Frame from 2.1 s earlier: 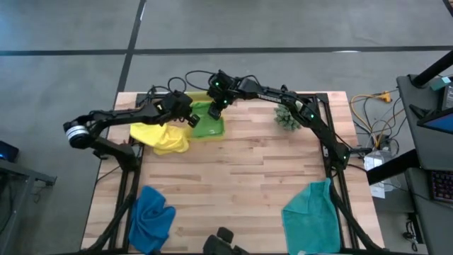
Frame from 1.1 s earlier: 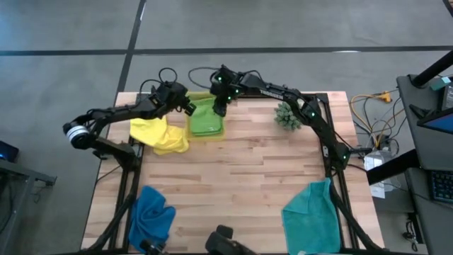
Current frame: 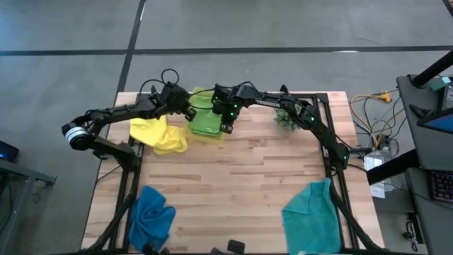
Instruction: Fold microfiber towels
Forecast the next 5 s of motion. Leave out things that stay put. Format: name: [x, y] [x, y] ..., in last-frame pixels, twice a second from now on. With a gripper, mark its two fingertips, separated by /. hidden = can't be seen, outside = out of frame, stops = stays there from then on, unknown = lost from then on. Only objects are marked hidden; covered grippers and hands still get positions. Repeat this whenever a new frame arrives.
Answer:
yellow plastic basket: [209, 117] [224, 126] [231, 129] [236, 126] [238, 124] [238, 121] stops
green towel: [207, 116] [224, 126] [231, 129] [236, 126] [238, 124] [237, 121] stops
robot's left gripper: [188, 101]/[189, 102] [190, 108]/[191, 109] [209, 119]/[209, 119] [219, 110]/[219, 110] [210, 109]/[210, 109] [200, 104]/[200, 104] [204, 101]/[204, 101] [216, 91]/[216, 91] [215, 100]/[215, 100] [218, 127]/[218, 127] [221, 147]/[221, 147]
robot's right gripper: [225, 124]/[225, 124] [227, 122]/[227, 122] [234, 114]/[234, 114] [245, 147]/[245, 146] [243, 156]/[243, 156] [238, 148]/[238, 148] [242, 146]/[242, 146] [244, 119]/[244, 119] [321, 83]/[321, 83] [322, 137]/[322, 137] [321, 163]/[321, 163]

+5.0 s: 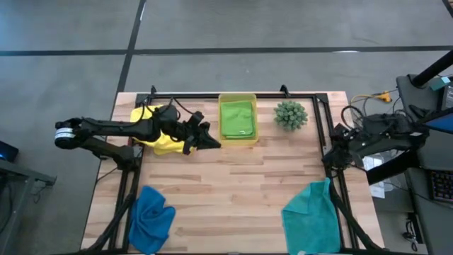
teal towel: [312, 220] [312, 220] [312, 220] [312, 220] [312, 220] [312, 220] [312, 220] [313, 220] [298, 204] [280, 184] [268, 174]
robot's left gripper: [221, 147]/[221, 147] [220, 166]/[220, 166] [218, 171]/[218, 171] [218, 171]/[218, 171] [218, 171]/[218, 171] [218, 172]/[218, 172] [217, 172]/[217, 172] [217, 172]/[217, 172] [219, 168]/[219, 168] [228, 140]/[228, 141] [243, 152]/[243, 158]
robot's right gripper: [321, 163]/[321, 163] [318, 183]/[318, 182] [316, 207]/[312, 201] [306, 220]/[304, 213] [302, 221]/[302, 216] [303, 214]/[302, 210] [305, 214]/[305, 210] [307, 214]/[307, 213] [308, 201]/[308, 201] [285, 168]/[285, 168] [276, 166]/[276, 166]

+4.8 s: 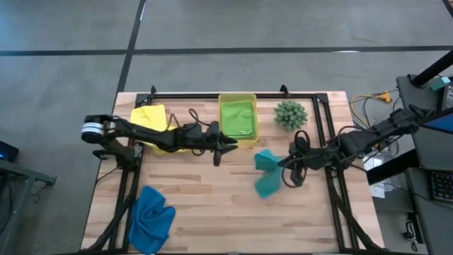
teal towel: [269, 172] [266, 176] [261, 171] [259, 168] [258, 165] [257, 164] [249, 166] [240, 163] [232, 159] [229, 154] [231, 153]
robot's left gripper: [238, 143]/[238, 146] [251, 160]/[249, 166] [252, 163]/[250, 169] [250, 155]/[250, 162] [253, 154]/[252, 161] [253, 160]/[253, 161] [233, 158]/[233, 158] [219, 151]/[219, 151] [229, 141]/[229, 141] [232, 137]/[232, 137] [232, 138]/[232, 138]
robot's right gripper: [278, 164]/[278, 164] [274, 167]/[274, 167] [269, 159]/[269, 159] [267, 156]/[267, 156] [266, 155]/[266, 155] [265, 155]/[265, 155] [265, 152]/[265, 151] [255, 160]/[258, 153] [232, 155]/[236, 147] [228, 143]/[233, 137] [231, 139]/[236, 135]

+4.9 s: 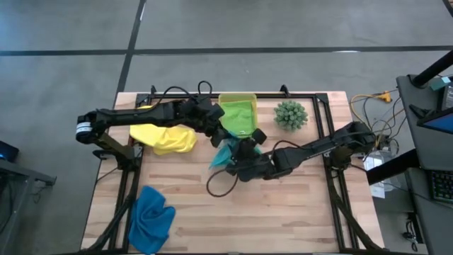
teal towel: [231, 152] [230, 155] [229, 157] [228, 159] [224, 152] [224, 155] [227, 154] [227, 154] [225, 157] [224, 160] [219, 162]
robot's left gripper: [232, 137]/[232, 137] [232, 140]/[232, 140] [228, 144]/[228, 144] [227, 146]/[227, 146] [229, 137]/[229, 137] [229, 138]/[229, 138] [228, 138]/[228, 138] [227, 142]/[227, 142] [225, 148]/[225, 148] [218, 150]/[218, 150] [210, 154]/[210, 154]

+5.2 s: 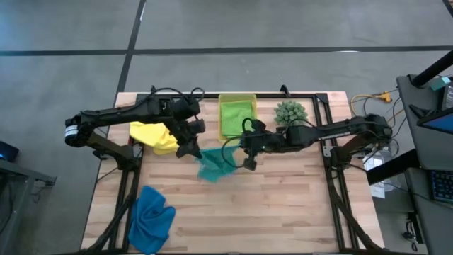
teal towel: [217, 162] [229, 172] [228, 186] [238, 223] [239, 219] [234, 201] [233, 193] [231, 186] [231, 181] stops
robot's left gripper: [201, 157]/[201, 157] [190, 167]/[190, 167] [194, 192]/[194, 192] [206, 217]/[206, 217] [206, 192]/[206, 192] [210, 160]/[210, 160] [209, 146]/[210, 148] [203, 144]/[203, 151] [198, 194]/[197, 198] [186, 212]/[186, 216] [197, 220]/[196, 224]
robot's right gripper: [238, 146]/[238, 146] [250, 162]/[250, 162] [257, 201]/[257, 201] [272, 229]/[272, 229] [268, 200]/[268, 200] [263, 172]/[263, 172] [262, 158]/[263, 157] [257, 170]/[259, 165] [257, 211]/[257, 205] [260, 221]/[258, 213] [261, 213]/[261, 211]

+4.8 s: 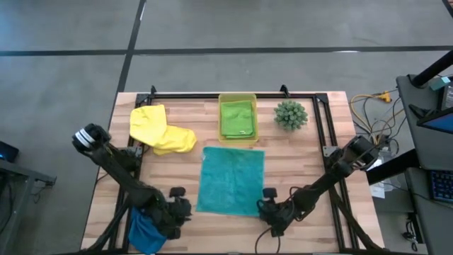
teal towel: [231, 181] [232, 183] [233, 186] [234, 188] [236, 199] [236, 197] [235, 194] [235, 191] [234, 188] stops
robot's left gripper: [191, 216]/[191, 219] [200, 212]/[198, 219] [199, 210]/[198, 214] [199, 214]/[199, 214] [205, 221]/[205, 221] [206, 209]/[206, 209] [206, 196]/[206, 196] [205, 183]/[205, 183] [207, 176]/[207, 176] [210, 170]/[210, 171] [209, 175]/[210, 181]
robot's right gripper: [261, 215]/[260, 211] [260, 214]/[260, 213] [261, 217]/[261, 216] [264, 225]/[264, 225] [273, 234]/[273, 233] [269, 217]/[269, 216] [266, 203]/[266, 203] [265, 193]/[265, 192] [266, 185]/[266, 185] [265, 180]/[266, 178] [256, 191]/[258, 185]

